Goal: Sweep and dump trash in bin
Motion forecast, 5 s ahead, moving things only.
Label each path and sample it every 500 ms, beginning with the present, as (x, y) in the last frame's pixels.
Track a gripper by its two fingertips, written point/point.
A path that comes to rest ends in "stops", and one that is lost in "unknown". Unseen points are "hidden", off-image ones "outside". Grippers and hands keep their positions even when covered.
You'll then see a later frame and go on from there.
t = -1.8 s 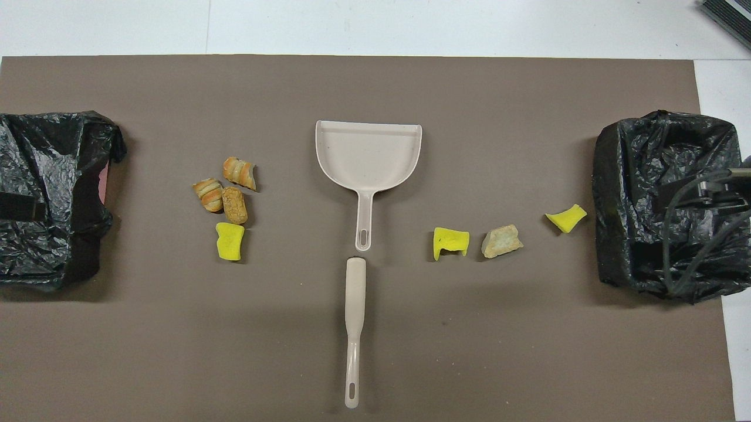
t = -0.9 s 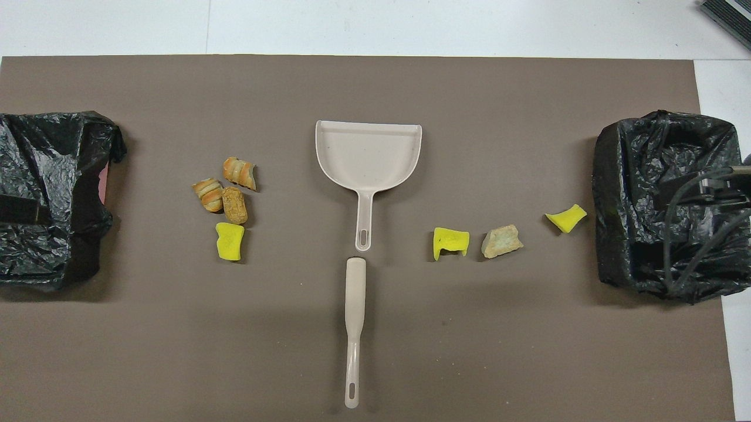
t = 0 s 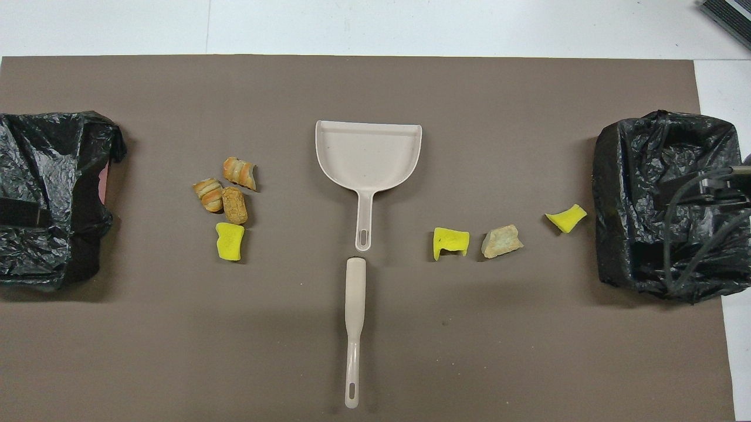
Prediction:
beige hand brush: (354, 328) (354, 328) (354, 328) (354, 328) (354, 328) (354, 328) (354, 328) (348, 327) (307, 312) (224, 275) (153, 219)
robot's left gripper: (40, 218)/outside (122, 241)/(56, 233) (284, 297)/(228, 288) (353, 351)/(303, 343) (380, 362)/(334, 358) (376, 364)/(338, 361) (373, 364)/(341, 362) (360, 365)/(347, 364) (320, 350)/(306, 350) (233, 321)/(218, 321) (151, 251)/(136, 252)
robot's right gripper: (721, 205)/(658, 202) (721, 205)/(658, 202) (720, 205)/(657, 203) (719, 210)/(656, 208) (632, 181)/(577, 186) (578, 170)/(525, 174) (549, 163)/(498, 166) (492, 169)/(444, 169) (441, 183)/(396, 179) (395, 205)/(351, 201) (384, 209)/(349, 208)

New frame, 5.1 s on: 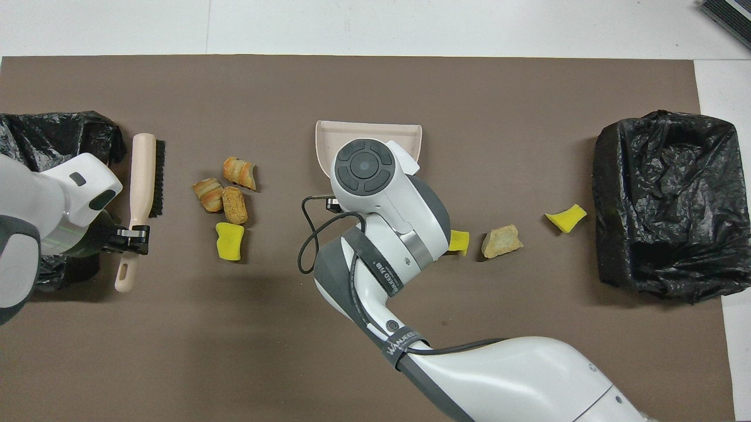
beige dustpan: (368, 162) (366, 162) (359, 161) (358, 154) (362, 175) (383, 193) (380, 202) (369, 203) stops
beige hand brush: (140, 207) (146, 202) (162, 204) (190, 213) (205, 225) (177, 247) (215, 256) (284, 258) (313, 247) (253, 210) (209, 184)
striped croissant piece: (209, 193) (209, 193) (209, 193) (222, 196) (241, 206) (241, 206) (241, 206) (300, 212) (357, 200) (372, 195) (372, 195)
brown bread roll: (235, 205) (235, 205) (235, 205) (244, 210) (263, 220) (263, 220) (263, 220) (326, 223) (367, 222) (377, 222) (377, 222)
yellow-green sponge piece: (230, 241) (230, 241) (230, 241) (231, 243) (237, 253) (237, 253) (243, 251) (308, 254) (342, 245) stops
robot's left gripper: (142, 247)/(127, 248) (131, 238)/(117, 238) (160, 238)/(146, 237) (185, 248)/(172, 246) (210, 260)/(197, 260) (183, 281)/(170, 284) (223, 290)/(210, 292) (293, 289)/(281, 290) (335, 280)/(323, 283) (266, 244)/(253, 247) (191, 211)/(177, 210)
robot's right gripper: (382, 209)/(353, 209) (381, 217)/(356, 217) (372, 222)/(357, 223) (395, 208)/(381, 214) (427, 203)/(418, 215) (454, 192)/(452, 206) (449, 186)/(450, 201) (437, 180)/(439, 194) stops

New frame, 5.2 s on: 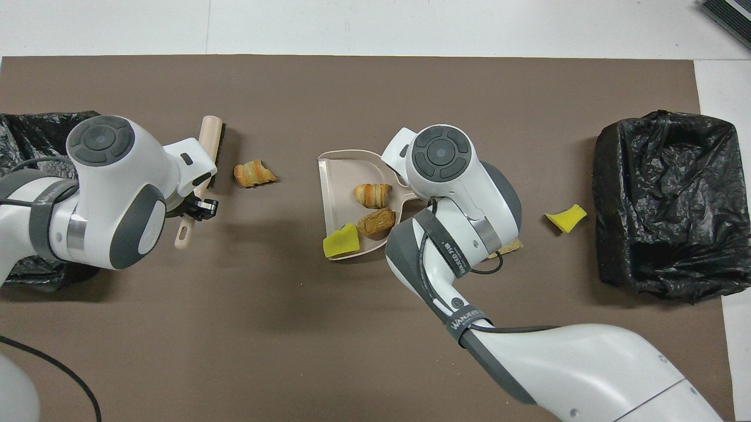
beige dustpan: (364, 203) (364, 203) (364, 203) (369, 200) (397, 190) (482, 174) (581, 160) (672, 163) (726, 168) (729, 172) (738, 162)
beige hand brush: (201, 178) (242, 215) (290, 243) (291, 245) (261, 253) (281, 295) (309, 335) (319, 329) stops
striped croissant piece: (253, 173) (279, 178) (326, 199) (355, 208) (381, 198) (463, 183) (557, 169) (643, 173) (693, 173) (662, 172) (640, 170)
striped croissant piece: (372, 195) (372, 195) (374, 195) (381, 193) (408, 184) (492, 171) (589, 159) (677, 163) (731, 168) (718, 173) (681, 173)
brown bread roll: (377, 222) (377, 222) (377, 222) (381, 219) (408, 211) (493, 199) (591, 188) (678, 194) (730, 199) (703, 200) (667, 206)
yellow-green sponge piece: (341, 241) (341, 241) (344, 242) (349, 240) (374, 231) (456, 217) (550, 204) (634, 209) (682, 208) (657, 212) (640, 210)
robot's left gripper: (197, 215)/(185, 213) (240, 247)/(228, 245) (300, 283)/(288, 280) (300, 281)/(287, 279) (259, 290)/(244, 291) (299, 348)/(285, 349) (316, 371)/(302, 371) (328, 364)/(316, 365) (329, 363)/(316, 364) (333, 358)/(307, 359) (291, 283)/(243, 289)
robot's right gripper: (432, 181)/(434, 195) (431, 181)/(434, 195) (431, 181)/(434, 195) (433, 181)/(435, 195) (462, 172)/(464, 186) (558, 158)/(558, 173) (667, 151)/(668, 167) outside outside outside outside

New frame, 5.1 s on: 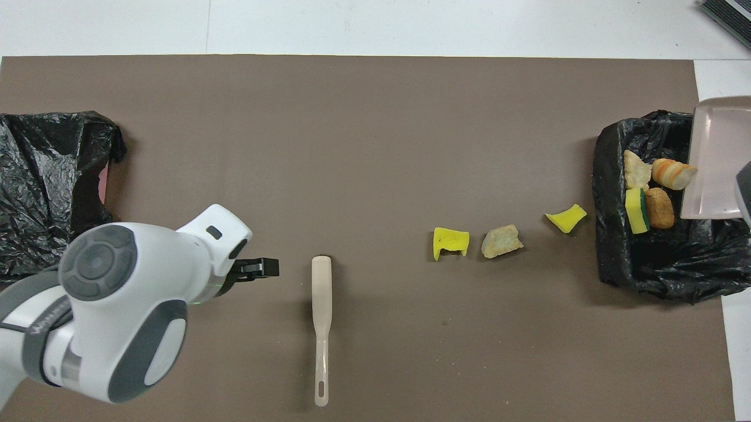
beige dustpan: (739, 159) (749, 147) (724, 142) (683, 136) (594, 132) (533, 110) (483, 105) (432, 114) (388, 112) (359, 115) (349, 120)
robot's left gripper: (270, 271)/(221, 277) (173, 243)/(122, 245) (110, 223)/(51, 225) (58, 221)/outside (48, 214)/outside (52, 205)/outside stops
robot's right gripper: outside outside outside outside (696, 132)/(694, 151) (606, 158)/(594, 173) (539, 178)/(523, 186) (468, 191)/(451, 195) (413, 174)/(397, 176) (370, 185)/(356, 186) (382, 172)/(354, 174)

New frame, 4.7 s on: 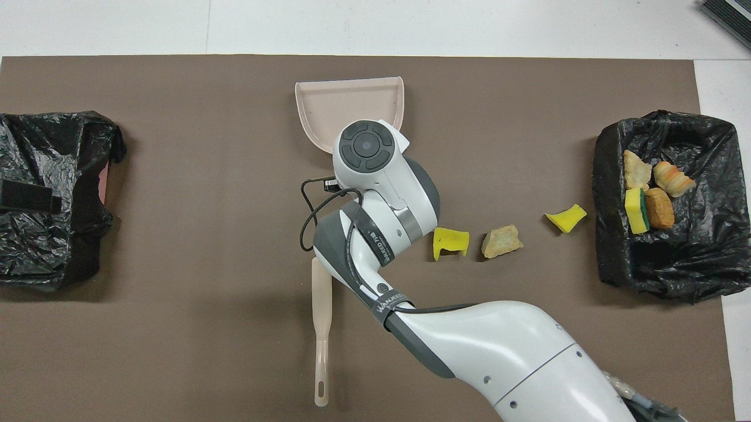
beige hand brush: (322, 327) (322, 327) (322, 327) (322, 327) (322, 327) (322, 327) (322, 327) (327, 328) (351, 332) (401, 312) (467, 259)
robot's left gripper: (52, 205)/outside (52, 205)/outside (52, 205)/outside (52, 205)/outside (52, 205)/outside (67, 197)/outside (228, 160)/(169, 167) (300, 158)/(250, 170) (341, 152)/(299, 170) (372, 162)/(333, 181) (377, 164)/(343, 180)
robot's right gripper: (367, 186)/(353, 187) (395, 162)/(353, 163) (401, 175)/(356, 177) (381, 242)/(335, 248) (369, 319)/(324, 326) (354, 342)/(310, 345) (348, 362)/(309, 365) (336, 364)/(323, 364) (357, 373)/(344, 373) (411, 363)/(397, 362) (468, 307)/(453, 307)

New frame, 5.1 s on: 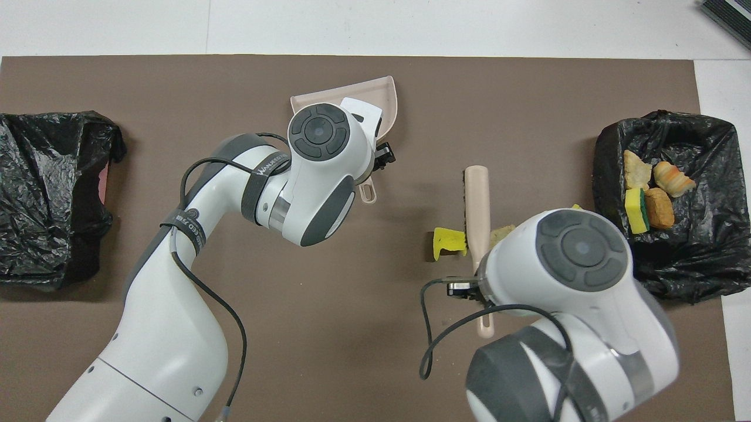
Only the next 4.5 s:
beige dustpan: (347, 120) (343, 120) (333, 120) (314, 125) (313, 192) (314, 258) (323, 282) (333, 279) (339, 275) (341, 274)
beige hand brush: (480, 247) (553, 229) (603, 234) (597, 244) (573, 247) (533, 244) (532, 244) (532, 254) (502, 261) (449, 259)
notched yellow sponge piece: (451, 241) (451, 241) (451, 241) (451, 241) (450, 241) (440, 242) (437, 243) (436, 243) (430, 242) (398, 238)
pale bread chunk: (502, 241) (502, 241) (502, 241) (502, 241) (502, 242) (478, 250) (471, 253) (470, 254) (460, 257) (426, 261)
small yellow sponge wedge: (567, 218) (567, 218) (567, 218) (566, 218) (551, 223) (506, 223) (493, 223) (491, 223) (475, 224) (427, 223)
robot's left gripper: (377, 165)/(343, 181) (378, 172)/(351, 184) (345, 168)/(330, 170) (294, 180)/(278, 175) (251, 261)/(240, 247) (250, 307)/(242, 291) (260, 320)/(254, 304) (268, 318)/(261, 302) (277, 315)/(269, 301) (277, 315)/(270, 300)
robot's right gripper: (484, 295)/(469, 295) (581, 267)/(565, 266) (614, 274)/(599, 274) (609, 282)/(595, 282) (568, 287)/(555, 288) (529, 286)/(516, 288) (555, 279)/(542, 280) (546, 292)/(533, 293) (509, 296)/(497, 297) (465, 297)/(453, 300)

